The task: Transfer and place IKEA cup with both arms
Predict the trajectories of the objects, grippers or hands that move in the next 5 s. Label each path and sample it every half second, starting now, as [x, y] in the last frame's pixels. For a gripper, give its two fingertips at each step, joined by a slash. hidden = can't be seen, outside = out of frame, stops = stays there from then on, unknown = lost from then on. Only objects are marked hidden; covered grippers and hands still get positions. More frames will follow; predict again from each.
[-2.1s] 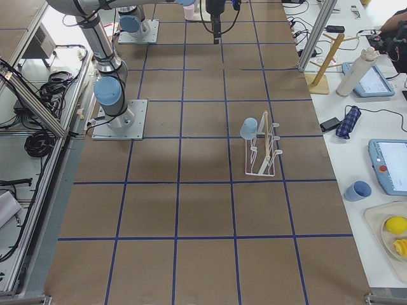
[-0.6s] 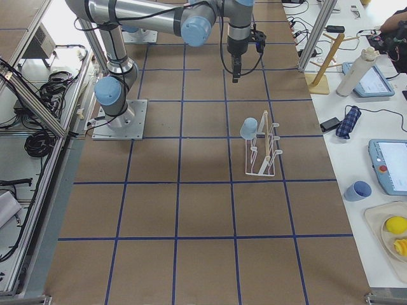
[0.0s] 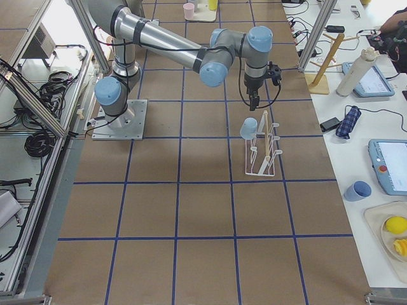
light blue cup: [249, 128] [249, 128] [249, 128] [249, 128] [249, 128] [248, 128] [249, 124] [251, 118] hidden hidden hidden
black gripper: [252, 111]/[252, 102] [253, 120]/[252, 111] [253, 129]/[252, 120] [253, 131]/[252, 122] [254, 132]/[252, 123] [253, 132]/[252, 124] [254, 128]/[253, 121] [254, 120]/[254, 112] [245, 99]/[245, 91] [236, 79]/[236, 71] [227, 59]/[227, 51]

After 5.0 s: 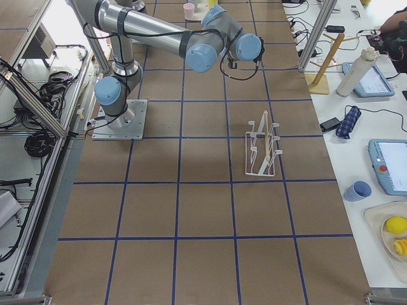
black gripper: [228, 60]/[228, 51] [222, 44]/[222, 36] [216, 29]/[216, 21] [213, 22]/[213, 15] [209, 16]/[209, 9] [209, 15]/[209, 8] [209, 15]/[209, 8] [208, 16]/[208, 7] [208, 17]/[208, 7] [209, 21]/[209, 10] [210, 28]/[210, 17]

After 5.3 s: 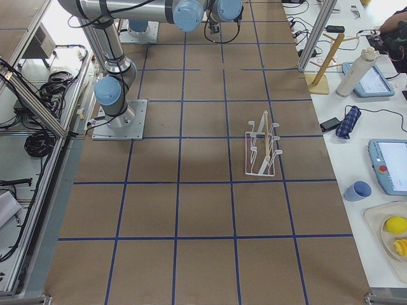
black gripper: [211, 31]/[211, 20] [211, 45]/[211, 35] [212, 59]/[212, 50] [219, 54]/[219, 46] [224, 47]/[223, 40] [222, 46]/[221, 39] stops

